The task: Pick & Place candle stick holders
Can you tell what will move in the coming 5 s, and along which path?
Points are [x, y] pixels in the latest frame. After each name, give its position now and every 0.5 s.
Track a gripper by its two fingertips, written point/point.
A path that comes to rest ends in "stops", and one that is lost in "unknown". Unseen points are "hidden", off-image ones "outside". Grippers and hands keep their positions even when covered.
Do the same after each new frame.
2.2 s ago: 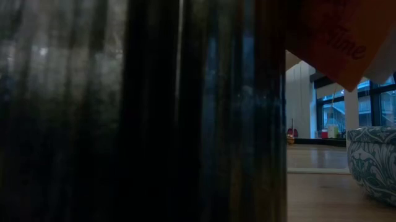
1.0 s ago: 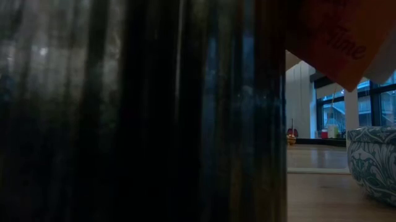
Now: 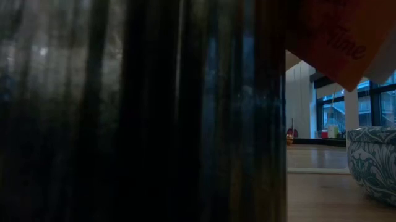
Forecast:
black robot gripper: outside outside outside outside outside outside [272, 83]/[282, 82] [270, 103]/[282, 101] [269, 113]/[282, 112] [268, 119]/[281, 117] [264, 120]/[277, 119]

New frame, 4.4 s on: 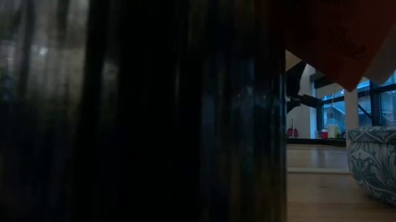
black robot gripper: [269, 118]/[282, 117] [265, 119]/[278, 119] [260, 120]/[274, 120] [262, 125]/[277, 125] [265, 133]/[279, 133] [269, 137]/[281, 137] [265, 136]/[276, 136] [258, 121]/[269, 121] outside outside outside

